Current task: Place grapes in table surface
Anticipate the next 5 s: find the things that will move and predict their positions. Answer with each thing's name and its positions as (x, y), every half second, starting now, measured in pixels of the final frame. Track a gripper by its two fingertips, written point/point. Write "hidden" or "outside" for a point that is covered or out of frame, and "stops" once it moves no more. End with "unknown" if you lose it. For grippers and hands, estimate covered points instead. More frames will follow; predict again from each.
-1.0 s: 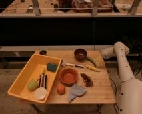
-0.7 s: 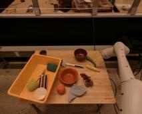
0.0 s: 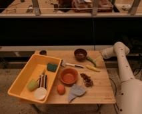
bunch of dark red grapes: (87, 80) (87, 80) (87, 80) (87, 80) (87, 80) (87, 80) (87, 80) (87, 80) (87, 80) (88, 79) (91, 79)
robot's right gripper: (94, 60)/(99, 52) (94, 60)/(99, 52) (94, 60)/(99, 52) (96, 62)/(100, 53) (101, 74)/(104, 63) (102, 80)/(105, 67) (94, 83)/(95, 69) (87, 84)/(87, 72) (87, 81)/(87, 75) (88, 79)/(88, 77) (92, 78)/(92, 77)

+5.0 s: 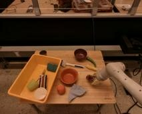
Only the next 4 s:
bunch of dark red grapes: (91, 79) (98, 75) (107, 74) (101, 74) (93, 77) (90, 78) stops
robot's right gripper: (92, 78)/(92, 77) (99, 75)/(99, 72) (107, 73)/(107, 71) (102, 72)/(102, 70) (93, 78)/(93, 72) (91, 84)/(91, 72) (92, 85)/(92, 71) stops

